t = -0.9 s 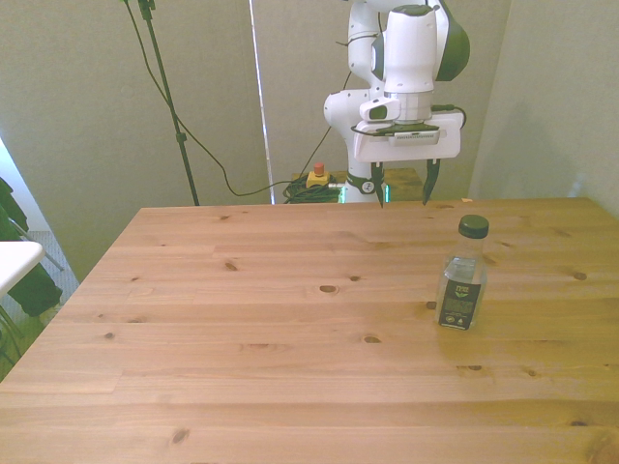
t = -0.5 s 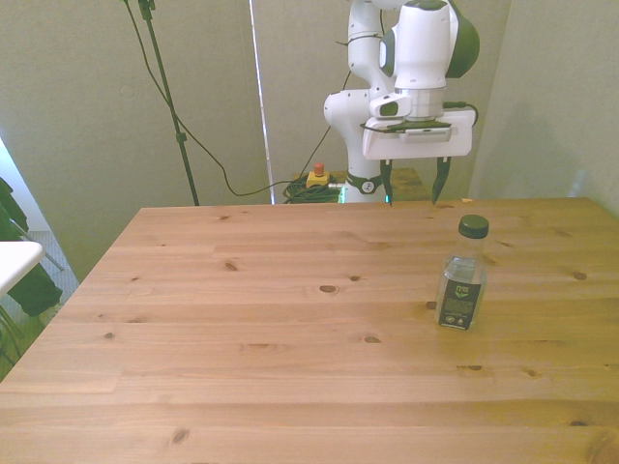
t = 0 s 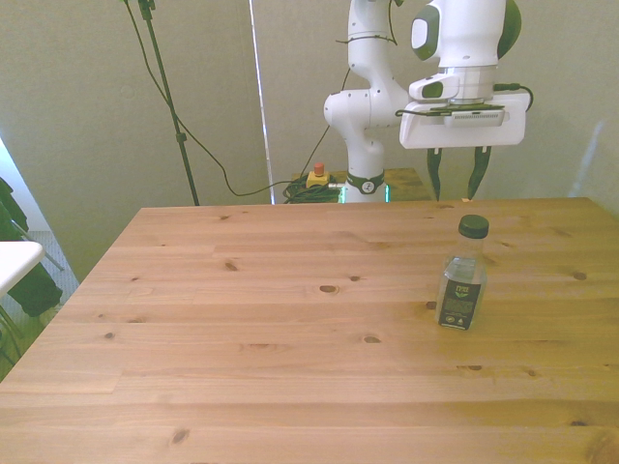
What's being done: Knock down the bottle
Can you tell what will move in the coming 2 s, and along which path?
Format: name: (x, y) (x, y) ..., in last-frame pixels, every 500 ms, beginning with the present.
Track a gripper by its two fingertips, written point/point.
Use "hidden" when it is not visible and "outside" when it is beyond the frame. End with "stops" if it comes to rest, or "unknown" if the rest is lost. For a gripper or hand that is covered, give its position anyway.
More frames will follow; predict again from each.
clear bottle with dark green cap: (462, 276) (462, 276) (462, 276) (462, 279) (465, 320)
robot gripper: (438, 200)/(470, 199) (452, 216)/(465, 216) (458, 228)/(463, 228) (466, 239)/(469, 239) (470, 275)/(474, 275)

